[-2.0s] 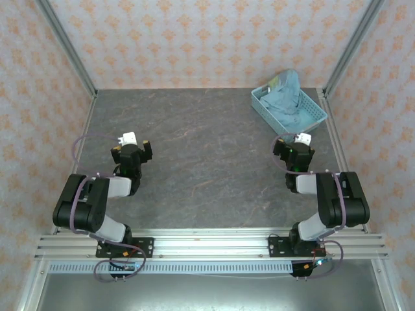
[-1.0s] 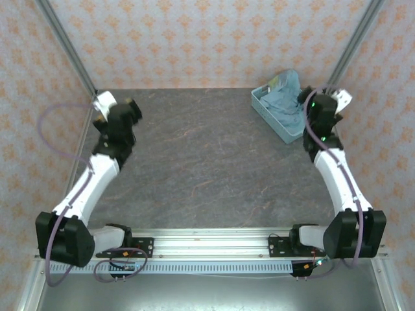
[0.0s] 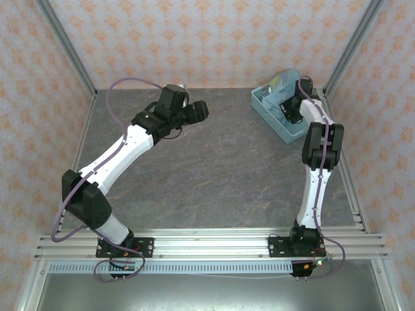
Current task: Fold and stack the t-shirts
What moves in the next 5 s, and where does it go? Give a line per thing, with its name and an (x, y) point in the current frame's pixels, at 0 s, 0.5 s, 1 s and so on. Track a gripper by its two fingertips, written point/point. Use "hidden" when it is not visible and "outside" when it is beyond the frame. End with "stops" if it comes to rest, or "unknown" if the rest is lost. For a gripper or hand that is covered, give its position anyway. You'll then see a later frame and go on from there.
light blue t-shirt: (284, 100) (303, 94) (215, 138) (196, 145) (194, 144) (191, 144) (195, 144) (195, 144) (195, 144) (192, 146) (191, 149)
robot's left gripper: (186, 114)/(203, 109) (180, 111)/(197, 106) (135, 114)/(155, 103) (160, 149)/(179, 142) (182, 166)/(191, 164) (160, 131)/(174, 125) (163, 134)/(178, 135) (166, 138)/(178, 141) (168, 139)/(168, 139) (146, 128)/(146, 128) (128, 138)/(138, 133)
robot's right gripper: (285, 113)/(285, 113) (303, 56)/(303, 56) (193, 106)/(205, 108) (224, 125)/(237, 130) (228, 134)/(238, 140) (240, 161)/(241, 162) (252, 152)/(252, 152) (248, 150)/(257, 154) (218, 164)/(224, 166) (237, 170)/(238, 170) (244, 166)/(249, 168)

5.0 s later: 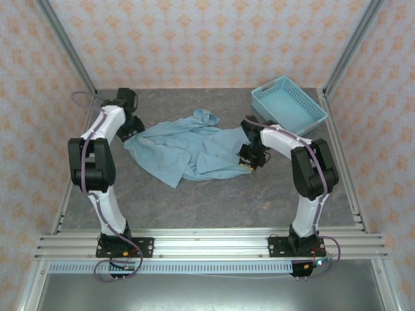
light blue t-shirt: (191, 149) (191, 149) (190, 149) (188, 150) (186, 151) (187, 150) (194, 155) (197, 160) stops
robot's left gripper: (128, 137)/(138, 132) (164, 181)/(177, 179) (162, 183)/(162, 183) (113, 172)/(113, 172) (102, 174)/(102, 174) (105, 173)/(105, 173) (115, 172)/(115, 172) (119, 175)/(119, 175) stops
robot's right gripper: (244, 166)/(248, 168) (247, 155)/(256, 159) (248, 158)/(257, 162) (245, 162)/(253, 167) (245, 167)/(253, 173) (252, 164)/(252, 164) (270, 180)/(272, 182) (267, 193)/(274, 201) (256, 193)/(262, 202) (260, 191)/(267, 200) (256, 196)/(264, 205)

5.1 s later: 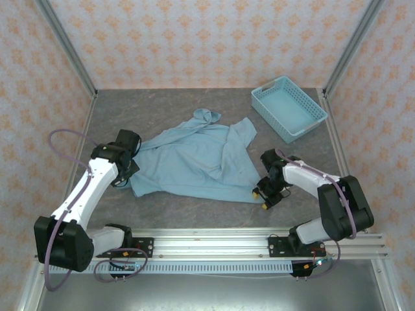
light blue t-shirt: (197, 160) (196, 141) (187, 125) (176, 130) (168, 117) (158, 82) (165, 109) (172, 135) (184, 143) (188, 147) (188, 150)
robot's left gripper: (121, 175)/(121, 175) (121, 150)/(121, 150) (87, 103)/(87, 103) (12, 70)/(12, 70) (74, 44)/(74, 44) (32, 18)/(32, 18) (134, 168)/(134, 168) (143, 193)/(143, 193) (135, 203)/(135, 203) (128, 212)/(128, 212) (113, 208)/(113, 208)
robot's right gripper: (257, 198)/(263, 205) (252, 145)/(252, 145) (272, 95)/(272, 95) (293, 60)/(293, 60) (235, 57)/(235, 57) (266, 3)/(266, 3) (240, 136)/(240, 136) (252, 161)/(252, 161) (260, 176)/(260, 176) (269, 180)/(269, 180) (262, 185)/(262, 185)

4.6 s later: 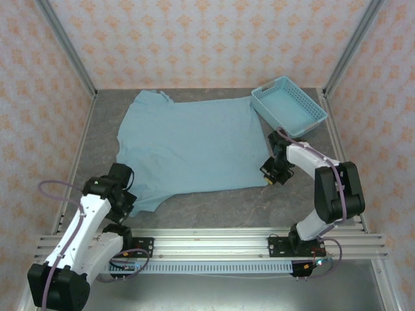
light blue t-shirt: (189, 148) (188, 151) (188, 154) (188, 148) (188, 142) (186, 139) stops
robot's left gripper: (126, 213)/(126, 213) (117, 215)/(117, 215) (126, 202)/(126, 202) (128, 166)/(128, 166) (129, 151)/(129, 151) (122, 142)/(122, 142) (124, 132)/(124, 132) (126, 129)/(126, 129) (117, 128)/(130, 126) (112, 178)/(118, 172) (113, 178)/(118, 172)
robot's right gripper: (269, 181)/(269, 181) (263, 185)/(263, 185) (265, 191)/(265, 191) (264, 173)/(264, 173) (260, 161)/(260, 161) (258, 153)/(258, 153) (256, 148)/(256, 148) (254, 143)/(254, 143) (253, 137)/(261, 144) (254, 162)/(261, 169) (253, 164)/(261, 169)

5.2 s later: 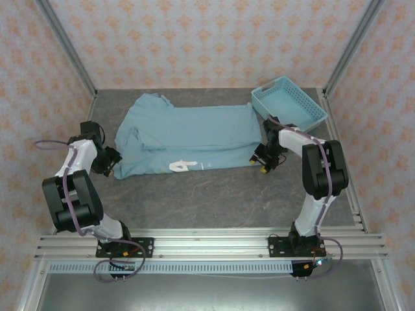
light blue t-shirt: (185, 136) (185, 136) (183, 137) (182, 137) (182, 137) (183, 148) (184, 155) stops
robot's left gripper: (111, 171)/(117, 164) (121, 169)/(124, 166) (113, 160)/(113, 160) (110, 159)/(115, 156) (129, 166)/(129, 166) (125, 181)/(125, 181) (131, 166)/(138, 159) (137, 170)/(143, 164) (139, 165)/(144, 157) (142, 161)/(142, 161) (156, 141)/(156, 141)
robot's right gripper: (254, 164)/(261, 169) (253, 164)/(261, 169) (254, 164)/(261, 169) (254, 160)/(260, 164) (249, 158)/(250, 159) (257, 177)/(259, 177) (255, 170)/(261, 173) (252, 164)/(258, 168) (251, 164)/(258, 169) (251, 162)/(257, 167) (253, 157)/(258, 161)

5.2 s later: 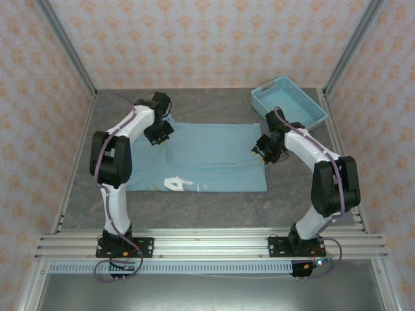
light blue t-shirt: (187, 154) (186, 155) (184, 156) (190, 164) (198, 168) (194, 169) (185, 171) stops
robot's left gripper: (162, 141)/(162, 141) (145, 147)/(154, 144) (129, 176)/(131, 175) (122, 186)/(127, 183) (129, 173)/(135, 170) (146, 168)/(151, 166) (130, 165)/(135, 162) (158, 117)/(163, 113) (159, 120)/(164, 115) (159, 120)/(163, 116) (160, 121)/(160, 121)
robot's right gripper: (255, 154)/(260, 159) (255, 160)/(259, 164) (251, 172)/(253, 173) (262, 185)/(264, 186) (265, 180)/(270, 182) (250, 169)/(256, 171) (238, 173)/(244, 176) (234, 132)/(240, 136) (235, 133)/(241, 137) (235, 136)/(242, 140) (246, 133)/(254, 138)

